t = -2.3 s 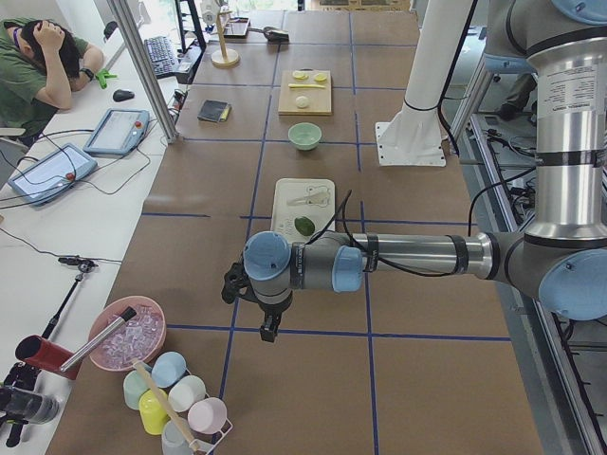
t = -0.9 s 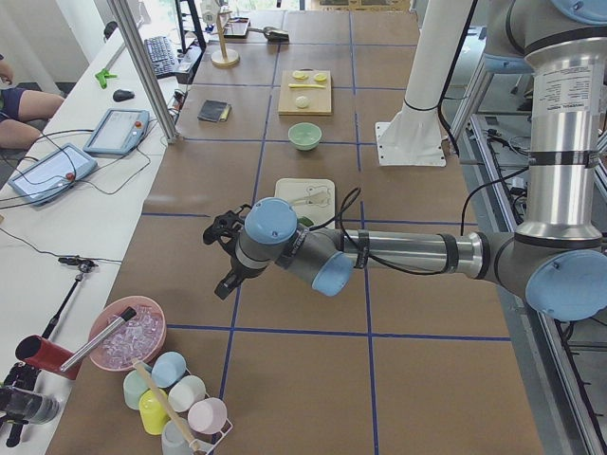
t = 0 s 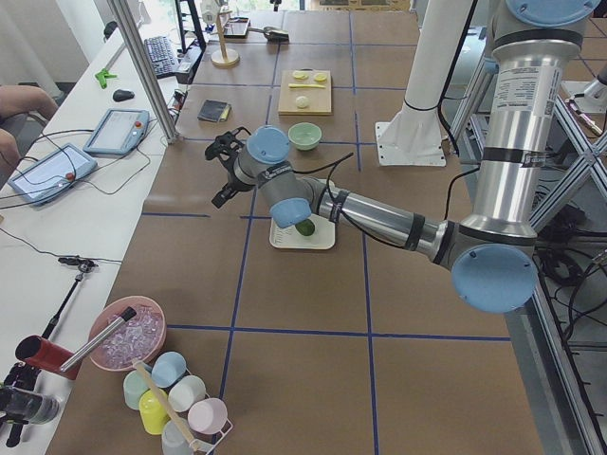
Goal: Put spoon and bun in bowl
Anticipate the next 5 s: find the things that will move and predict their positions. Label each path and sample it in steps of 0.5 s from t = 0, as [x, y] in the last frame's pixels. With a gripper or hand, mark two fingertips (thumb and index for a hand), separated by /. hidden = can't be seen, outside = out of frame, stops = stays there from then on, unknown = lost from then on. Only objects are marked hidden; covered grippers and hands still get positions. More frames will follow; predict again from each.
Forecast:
white spoon: hidden hidden [309, 198] [309, 198] [309, 198] [306, 189] [301, 166] [300, 153] [300, 139] stops
left gripper: [216, 207]/[218, 201] [256, 205]/[258, 199] [287, 204]/[289, 198] [293, 203]/[294, 197] [298, 202]/[299, 197] [301, 192]/[302, 187] [299, 170]/[300, 166] [300, 157]/[301, 153] [301, 143]/[302, 139] [270, 171]/[272, 166] [238, 202]/[240, 196]
right gripper: [276, 11]/[276, 9] [277, 12]/[277, 10] [277, 12]/[277, 10] [277, 12]/[277, 10] [278, 12]/[278, 10] [278, 12]/[278, 10] [278, 12]/[278, 10] [277, 12]/[277, 10] [277, 12]/[277, 10] [275, 22]/[275, 19] [272, 32]/[273, 29]

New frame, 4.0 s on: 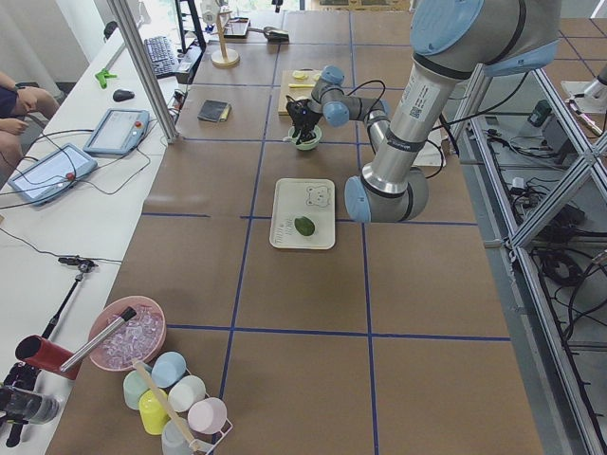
left gripper: [301, 142]/[302, 138] [268, 173]/[270, 168] [236, 204]/[238, 198] [210, 241]/[213, 234] [240, 325]/[243, 318] [252, 355]/[255, 347] [254, 356]/[257, 348] [254, 355]/[257, 347] [253, 353]/[256, 345] stops
right gripper: [277, 12]/[277, 10] [275, 23]/[275, 20] [272, 33]/[273, 29] [273, 45]/[274, 41] [295, 71]/[296, 67] [305, 91]/[306, 87] [305, 100]/[306, 96] [303, 102]/[304, 98] stops
hand on the left: [25, 122]/[27, 127] [23, 119]/[27, 123] [22, 115]/[26, 120] [24, 109]/[28, 114] [55, 84]/[59, 92] [89, 76]/[97, 79] [107, 77]/[117, 75] stops
hand on the right: outside outside outside [28, 98]/[31, 109] [51, 89]/[51, 100] [63, 79]/[59, 88] [66, 73]/[60, 80] [68, 71]/[61, 78] [62, 63]/[55, 67] [58, 40]/[50, 39] [55, 18]/[47, 14]

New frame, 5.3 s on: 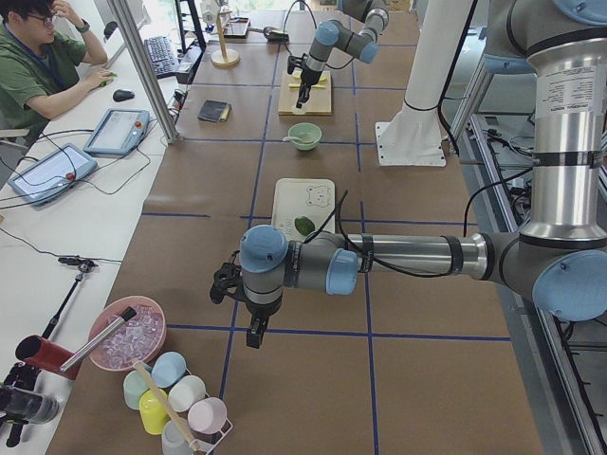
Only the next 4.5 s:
pale round bun: [300, 104] [302, 116] [305, 128] [306, 136] stops
left gripper: [252, 347]/[255, 339] [253, 345]/[256, 337] [253, 343]/[257, 335] [256, 342]/[260, 335] [263, 344]/[267, 337] [265, 344]/[269, 337] [265, 343]/[269, 336] stops
right gripper: [299, 108]/[300, 104] [298, 114]/[300, 110] [298, 120]/[300, 115] [290, 101]/[292, 97] [272, 47]/[273, 43] [273, 27]/[274, 23] [282, 23]/[283, 19] [291, 19]/[292, 16] stops
hand on the right: [56, 10]/[49, 6] [58, 8]/[51, 3] [60, 5]/[53, 1] [62, 5]/[56, 1] [65, 10]/[62, 4] [62, 10]/[59, 4] [58, 8]/[53, 3] [55, 7]/[48, 2] [60, 8]/[57, 2] [65, 9]/[65, 3]

